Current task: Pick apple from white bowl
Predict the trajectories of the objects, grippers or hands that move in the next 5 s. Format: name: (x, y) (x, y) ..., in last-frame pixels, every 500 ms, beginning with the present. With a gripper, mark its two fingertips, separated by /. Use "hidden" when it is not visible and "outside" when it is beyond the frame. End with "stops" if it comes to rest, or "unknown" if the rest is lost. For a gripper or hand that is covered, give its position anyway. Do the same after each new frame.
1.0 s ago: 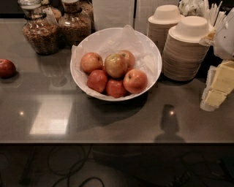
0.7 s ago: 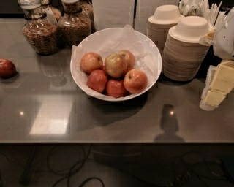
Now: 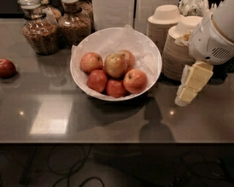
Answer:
robot gripper: (180, 103)/(176, 42) (177, 102)/(175, 41) (163, 98)/(163, 39) (146, 94)/(147, 38) (133, 94)/(133, 41) (127, 91)/(127, 40) (122, 85)/(124, 35) (120, 83)/(123, 37) (118, 82)/(122, 40) (117, 79)/(119, 46) (115, 73)/(116, 51)

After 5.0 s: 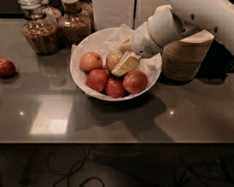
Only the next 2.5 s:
yellow-red apple: (117, 63) (117, 63) (117, 63) (118, 61) (118, 54) (118, 49)
robot gripper: (115, 73)/(116, 51) (115, 74)/(116, 51) (115, 74)/(117, 51) (115, 71)/(117, 48) (116, 65)/(117, 41) (116, 61)/(118, 36)

